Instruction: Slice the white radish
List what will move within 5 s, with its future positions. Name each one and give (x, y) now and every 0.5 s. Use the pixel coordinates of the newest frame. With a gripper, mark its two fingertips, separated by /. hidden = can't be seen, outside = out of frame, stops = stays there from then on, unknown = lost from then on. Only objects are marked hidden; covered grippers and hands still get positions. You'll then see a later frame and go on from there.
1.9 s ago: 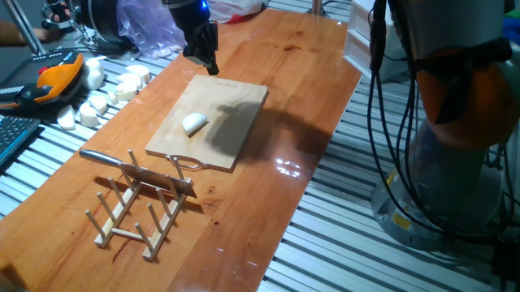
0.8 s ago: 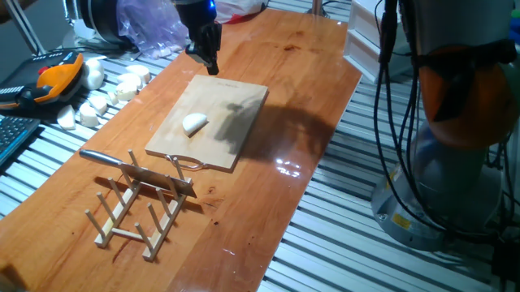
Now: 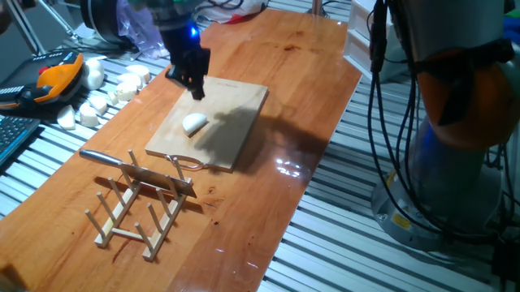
gripper: (197, 98)/(199, 96) (190, 113)/(190, 113) (190, 113)/(190, 113) (186, 113)/(186, 113) (152, 120)/(152, 120) (136, 148)/(139, 144) (126, 171)/(133, 160) (132, 168)/(139, 158) (136, 172)/(142, 162) (141, 180)/(147, 170) (143, 175)/(144, 173)

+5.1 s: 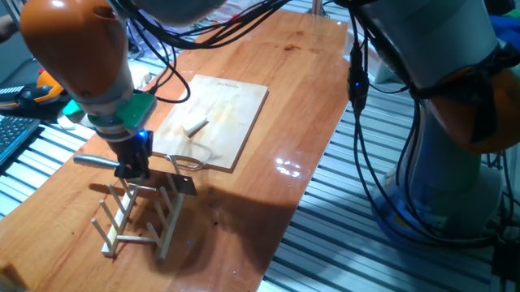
steel cleaver: (142, 174) (136, 158) (145, 133) (149, 109) (159, 108) (164, 109) (166, 109) (167, 109) (168, 87) (175, 84) (177, 96)
wooden peg rack: (141, 216) (143, 211) (147, 205) stops
gripper: (143, 174)/(143, 173) (134, 158)/(135, 157) (141, 130)/(141, 130) (145, 106)/(145, 105) (155, 106)/(156, 105) (168, 104)/(168, 103) (163, 106)/(164, 105) (163, 106)/(164, 106) (164, 89)/(164, 88) (172, 81)/(172, 80) (172, 99)/(172, 98)

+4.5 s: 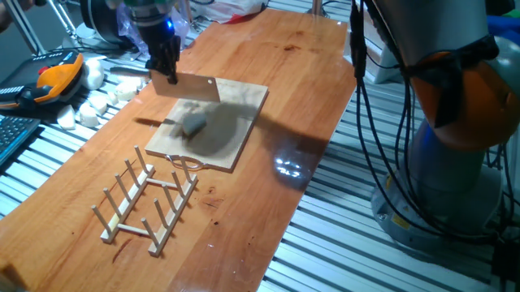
steel cleaver: (175, 84) (177, 96) (180, 108) (182, 113) (183, 115) (182, 119) (183, 121) (180, 121) (178, 118) (177, 114) (178, 112)
gripper: (171, 83)/(172, 82) (173, 100)/(173, 100) (179, 107)/(179, 106) (180, 112)/(180, 112) (180, 113)/(180, 113) (180, 119)/(180, 118) (180, 121)/(180, 121) (177, 121)/(178, 120) (174, 115)/(175, 114) (172, 111)/(172, 111) (175, 108)/(176, 108)

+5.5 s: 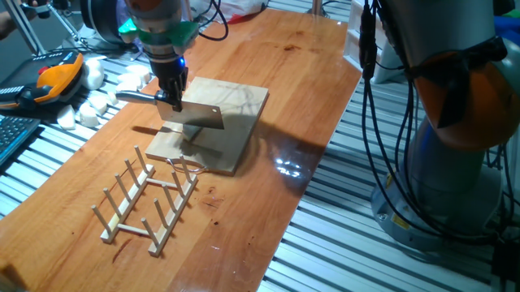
steel cleaver: (180, 110) (180, 113) (180, 117) (181, 117) (181, 121) (181, 121) (178, 116) (178, 111) (181, 113) (182, 118) (183, 122)
gripper: (176, 110)/(176, 109) (177, 114)/(177, 113) (177, 116)/(177, 116) (177, 116)/(177, 116) (178, 121)/(179, 120) (178, 123)/(178, 122) (174, 116)/(174, 116) (174, 110)/(174, 109) (176, 112)/(177, 111) (178, 118)/(178, 118) (178, 122)/(179, 122)

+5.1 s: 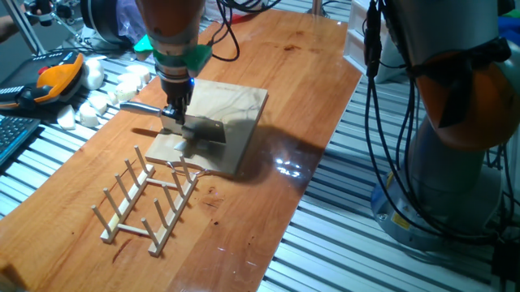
steel cleaver: (183, 123) (181, 118) stops
gripper: (178, 122)/(179, 122) (178, 123)/(178, 122) (174, 113)/(174, 113) (174, 109)/(175, 108) (176, 109)/(177, 109) (177, 113)/(178, 112) (178, 115)/(178, 114) (179, 121)/(180, 121) (180, 126)/(180, 125) (175, 113)/(176, 112) (177, 114)/(177, 113)

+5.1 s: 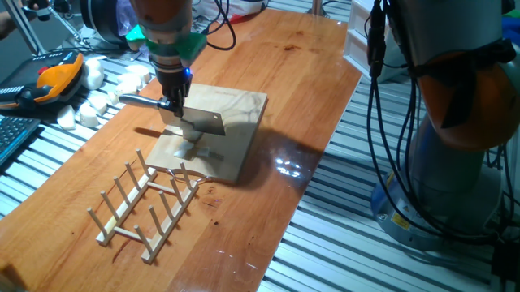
steel cleaver: (181, 115) (183, 121) (184, 127) (183, 122) (181, 116) (181, 114) (183, 114) (185, 119) (184, 121) (182, 116) (181, 114)
gripper: (177, 115)/(177, 114) (178, 120)/(179, 119) (180, 126)/(181, 125) (178, 120)/(178, 119) (176, 113)/(176, 113) (179, 113)/(180, 113) (179, 114)/(179, 113) (179, 117)/(179, 116) (181, 124)/(182, 124) (180, 125)/(180, 124) (176, 112)/(177, 112)

